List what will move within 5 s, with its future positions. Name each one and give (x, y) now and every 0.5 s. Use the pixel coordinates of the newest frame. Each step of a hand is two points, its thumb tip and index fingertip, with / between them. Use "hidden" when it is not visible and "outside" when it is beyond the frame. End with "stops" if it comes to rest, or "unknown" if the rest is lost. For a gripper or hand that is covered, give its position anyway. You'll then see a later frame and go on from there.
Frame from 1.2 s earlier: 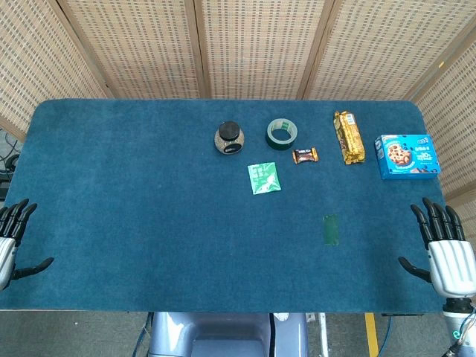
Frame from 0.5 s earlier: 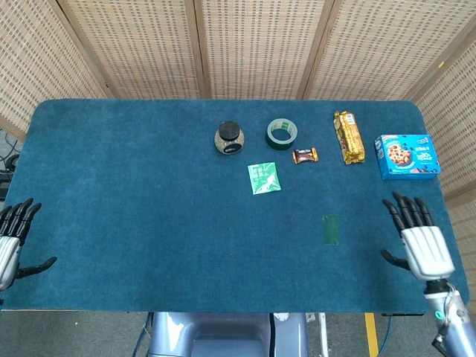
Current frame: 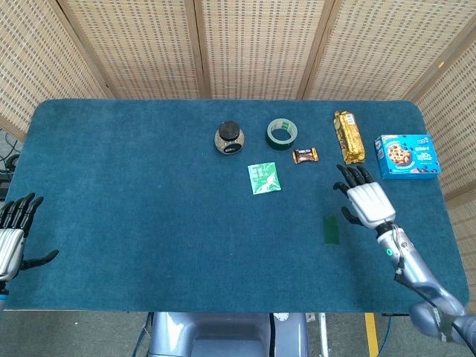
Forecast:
right robot hand: (342, 208)/(334, 187) (331, 209)/(323, 196) (322, 210)/(316, 206) (325, 212)/(322, 206) (326, 215)/(322, 207) (325, 221)/(321, 214) (326, 213)/(319, 206) (321, 213)/(314, 205) (323, 214)/(316, 206) stops

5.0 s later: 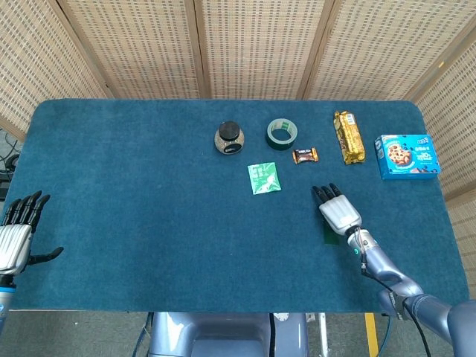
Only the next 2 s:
green tape strip: (331, 230) (331, 230) (332, 230) hidden (347, 241)
right robot hand: (324, 216)/(318, 207) (324, 216)/(318, 208) (325, 228)/(320, 220) (334, 238)/(330, 231) (344, 235)/(341, 228)

